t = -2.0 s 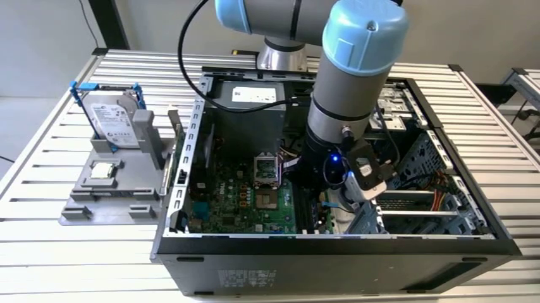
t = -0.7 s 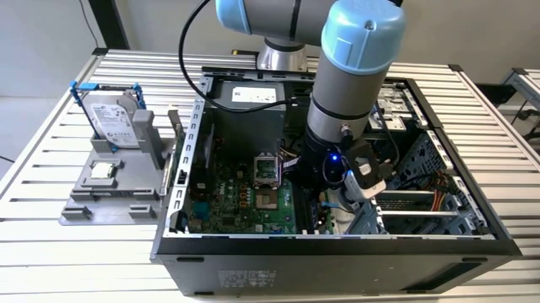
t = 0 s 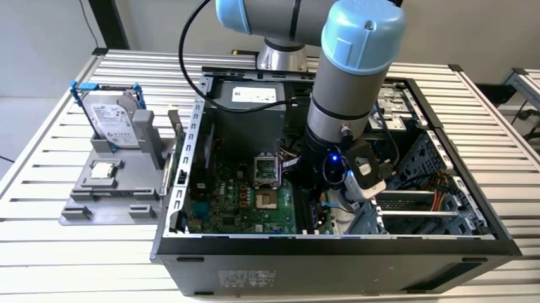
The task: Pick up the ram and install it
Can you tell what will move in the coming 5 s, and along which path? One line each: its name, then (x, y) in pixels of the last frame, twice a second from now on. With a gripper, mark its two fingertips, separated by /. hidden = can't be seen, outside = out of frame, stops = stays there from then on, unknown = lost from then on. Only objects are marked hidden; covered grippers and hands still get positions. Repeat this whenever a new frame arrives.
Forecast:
gripper: (327, 196)/(301, 195) (338, 194)/(291, 193) (340, 190)/(292, 190) (343, 184)/(293, 183) (345, 178)/(295, 177) (345, 177)/(295, 176) (319, 181)/(319, 181) stops

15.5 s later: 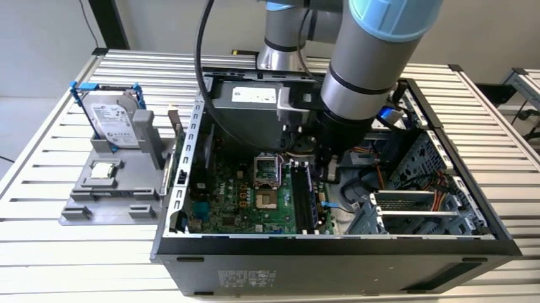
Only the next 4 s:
gripper: (317, 176)/(317, 176) (316, 179)/(316, 179) (314, 182)/(314, 182) (313, 185)/(313, 185) (312, 188)/(312, 188) (313, 185)/(313, 185) (316, 178)/(316, 178) (318, 170)/(318, 170) (318, 169)/(318, 169)

